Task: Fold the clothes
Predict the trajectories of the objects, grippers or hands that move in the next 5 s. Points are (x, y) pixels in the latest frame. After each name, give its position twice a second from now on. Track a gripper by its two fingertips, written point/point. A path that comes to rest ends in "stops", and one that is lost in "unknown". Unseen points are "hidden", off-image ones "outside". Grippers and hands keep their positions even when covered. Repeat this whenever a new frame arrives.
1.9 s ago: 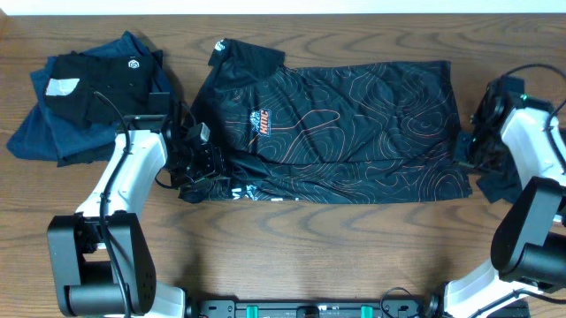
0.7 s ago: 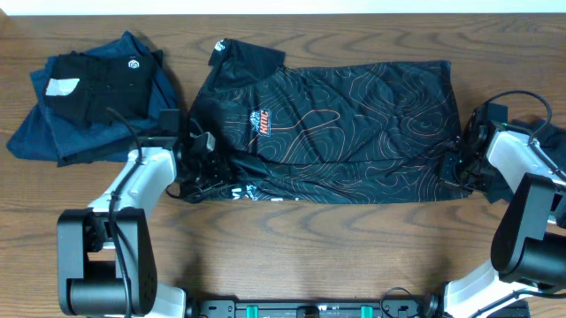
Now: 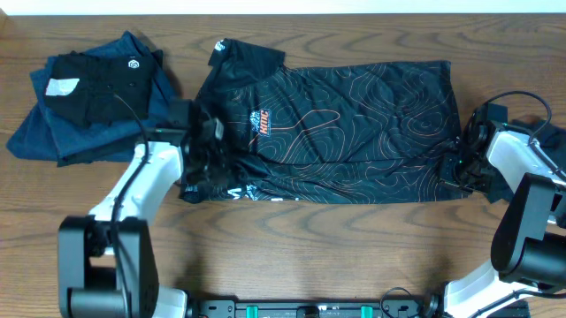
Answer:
robot's left gripper: (233, 171)/(233, 170) (219, 119)/(234, 116) (231, 133)/(245, 130) (232, 148)/(247, 143) (232, 148)/(248, 143) (239, 149)/(254, 144) (249, 143)/(252, 141) (252, 135)/(253, 134) (255, 119)/(268, 115) (211, 159)/(226, 153) (199, 168)/(214, 164)

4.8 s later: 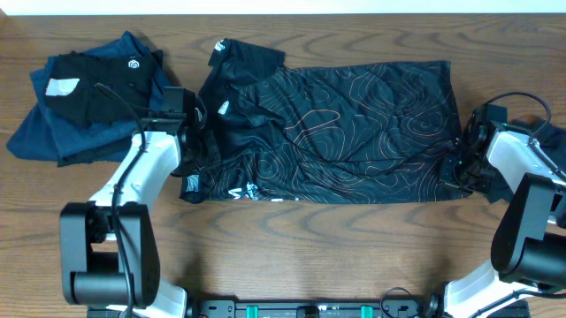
robot's left gripper: (203, 163)/(218, 158) (203, 171)/(208, 169) (195, 175)/(196, 175) (184, 187)/(185, 187) (178, 194)/(179, 194) (176, 204)/(178, 203) (169, 208)/(186, 202) (192, 151)/(211, 145) (212, 154)/(231, 150) stops
robot's right gripper: (449, 189)/(451, 189) (449, 189)/(451, 190) (451, 190)/(451, 190) (457, 193)/(457, 193) (460, 196)/(461, 196) (467, 204)/(467, 204) (472, 209)/(472, 209) (474, 169)/(482, 172) (451, 159)/(459, 162) (443, 147)/(458, 150) (439, 152)/(452, 154)

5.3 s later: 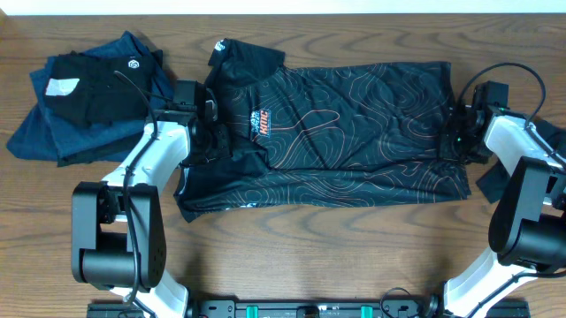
black contour-patterned jersey: (325, 133) (335, 137) stops
robot's left gripper: (212, 154)/(231, 150) (213, 152)/(231, 148) (213, 152)/(231, 148) (213, 152)/(231, 148) (214, 141)/(232, 137) (215, 141)/(233, 137) (208, 173)/(227, 170) (207, 157)/(228, 154) (211, 152)/(230, 149) (214, 152)/(228, 150) (216, 152)/(225, 150)
robot's right gripper: (448, 155)/(448, 155) (462, 162)/(468, 163) (459, 158)/(465, 159) (471, 164)/(471, 164) (478, 160)/(478, 160) (484, 162)/(484, 162) (489, 149)/(495, 153) (472, 171)/(478, 173) stops

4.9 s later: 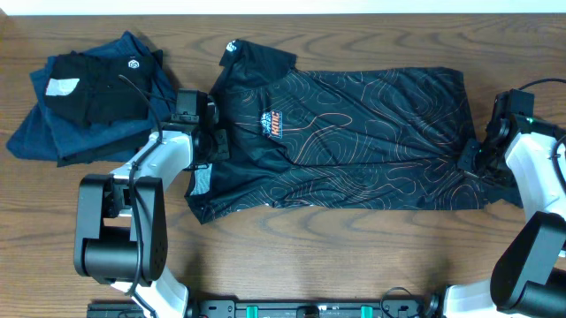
robot's left gripper: (216, 152)/(225, 151) (216, 153)/(224, 152) (217, 154)/(223, 153) (216, 154)/(221, 154) (214, 153)/(220, 152) (213, 152)/(219, 151) (213, 155)/(219, 154) (215, 155)/(217, 155) (216, 152)/(217, 152) (214, 123)/(215, 122) (211, 137)/(229, 135)

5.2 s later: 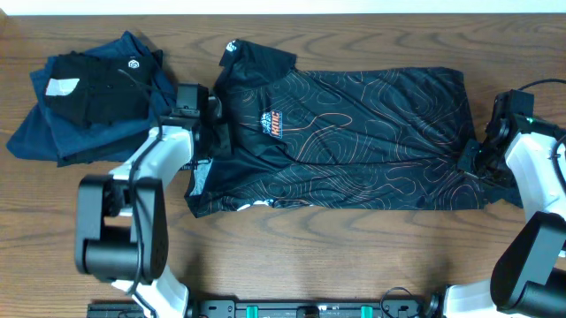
black contour-patterned jersey: (336, 136) (336, 136) (336, 135) (336, 135) (336, 135) (337, 141) (340, 155) (343, 167) stops
robot's left gripper: (215, 147)/(233, 145) (224, 142)/(225, 142) (224, 114)/(225, 114) (212, 157)/(233, 154) (212, 171)/(234, 169) (210, 189)/(233, 185) (206, 219)/(230, 214) (200, 212)/(229, 207) (192, 124)/(232, 120) (212, 82)/(247, 83) (233, 85)/(263, 88)
robot's right gripper: (472, 175)/(476, 177) (472, 175)/(476, 177) (472, 175)/(476, 177) (471, 175)/(476, 178) (460, 179)/(468, 183) (457, 193)/(464, 196) (478, 214)/(483, 217) (476, 214)/(483, 219) (477, 154)/(499, 165) (469, 147)/(493, 155) (468, 151)/(491, 159)

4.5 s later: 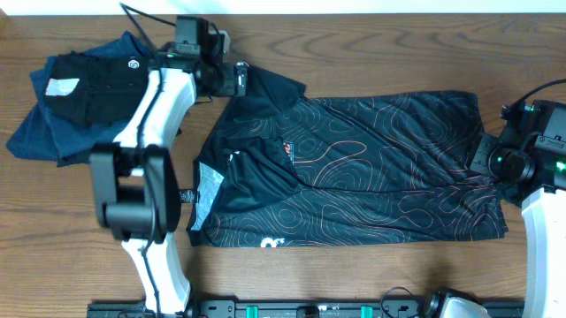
black contour-patterned jersey: (343, 167) (343, 167) (343, 167) (343, 167) (343, 168) (343, 169) (343, 169) (343, 169) (343, 169) (344, 172) (344, 186)
robot's left gripper: (212, 82)/(247, 83) (233, 85)/(263, 88) (235, 87)/(257, 89) (240, 89)/(244, 89) (240, 92)/(241, 93) (240, 97)/(241, 97) (240, 97)/(241, 97) (240, 98)/(241, 98) (240, 99)/(241, 99) (232, 90)/(233, 90) (221, 122)/(222, 122)
robot's right gripper: (469, 147)/(493, 155) (468, 151)/(491, 159) (467, 153)/(490, 161) (467, 154)/(489, 162) (466, 154)/(488, 162) (467, 96)/(493, 103) (454, 91)/(479, 98) (454, 92)/(477, 98) (465, 98)/(465, 98) (473, 107)/(473, 107) (491, 136)/(491, 136)

